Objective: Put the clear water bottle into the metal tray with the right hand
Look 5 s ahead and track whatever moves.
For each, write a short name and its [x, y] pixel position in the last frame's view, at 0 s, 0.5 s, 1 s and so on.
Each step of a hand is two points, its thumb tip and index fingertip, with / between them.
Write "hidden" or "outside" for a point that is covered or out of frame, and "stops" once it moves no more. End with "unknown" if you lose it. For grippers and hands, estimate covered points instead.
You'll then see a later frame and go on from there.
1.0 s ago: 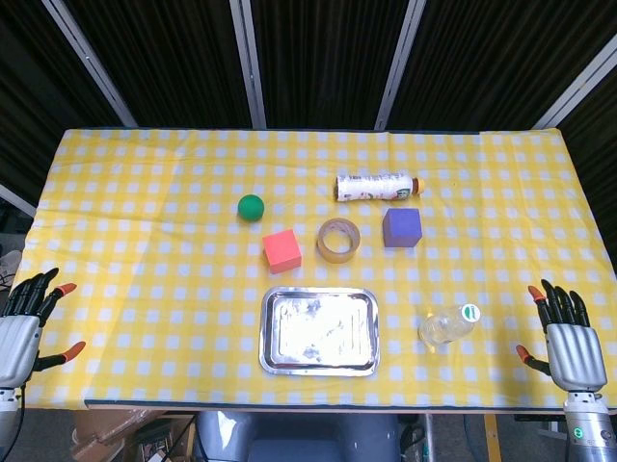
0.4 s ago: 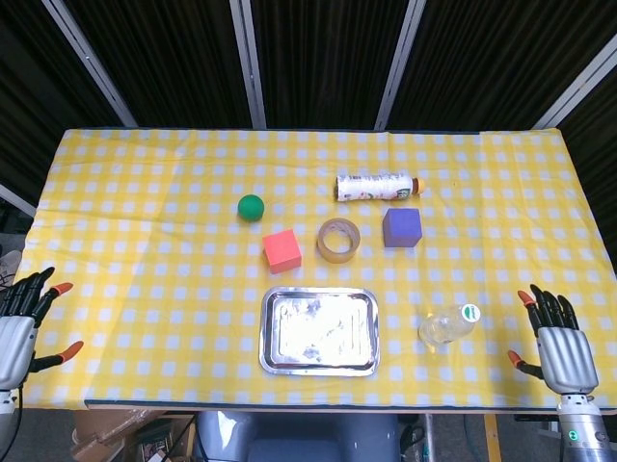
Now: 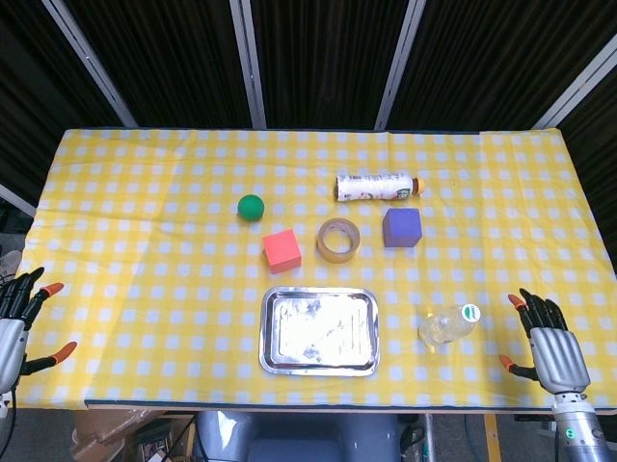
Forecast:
clear water bottle: [447, 325] [447, 325] [427, 317] [439, 320] [423, 321] [386, 322] [374, 317] [386, 321] [402, 318] [407, 310] [374, 329]
left robot hand: [76, 343]/[63, 285] [77, 343]/[65, 285] [74, 341]/[62, 284] [78, 343]/[66, 285] [75, 342]/[62, 284] [65, 339]/[47, 281] [61, 340]/[43, 281] [62, 341]/[45, 282] [64, 341]/[46, 282] [65, 341]/[48, 282] [67, 341]/[52, 283]
right robot hand: [499, 356]/[509, 295] [466, 366]/[474, 303] [414, 345]/[420, 283] [416, 331]/[417, 310] [398, 331]/[400, 313] [362, 334]/[365, 314] [348, 327]/[350, 305] [362, 331]/[363, 311] [375, 327]/[376, 307] [375, 317]/[377, 295] [348, 340]/[350, 320]

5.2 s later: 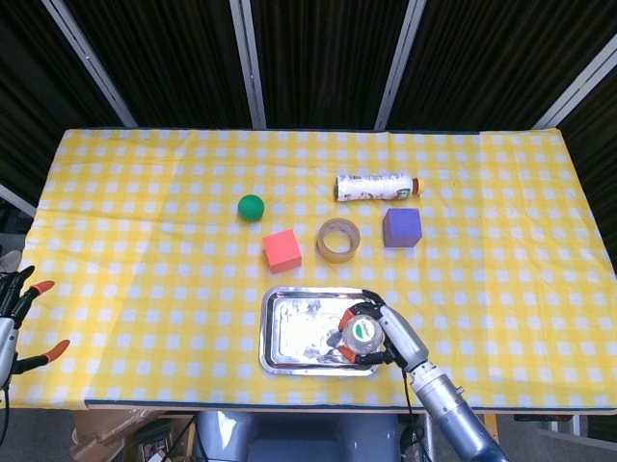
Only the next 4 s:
clear water bottle: [362, 335] [453, 304] [404, 318] [401, 319] [408, 323] [316, 347] [329, 329] [330, 337] [334, 340]
right robot hand: [339, 347]/[340, 328] [424, 313]/[427, 298] [379, 328]/[381, 311] [377, 328]/[380, 312] [383, 334]/[385, 317] [295, 361]/[296, 342] [308, 340]/[311, 322] [308, 353]/[313, 311] [323, 360]/[332, 294]

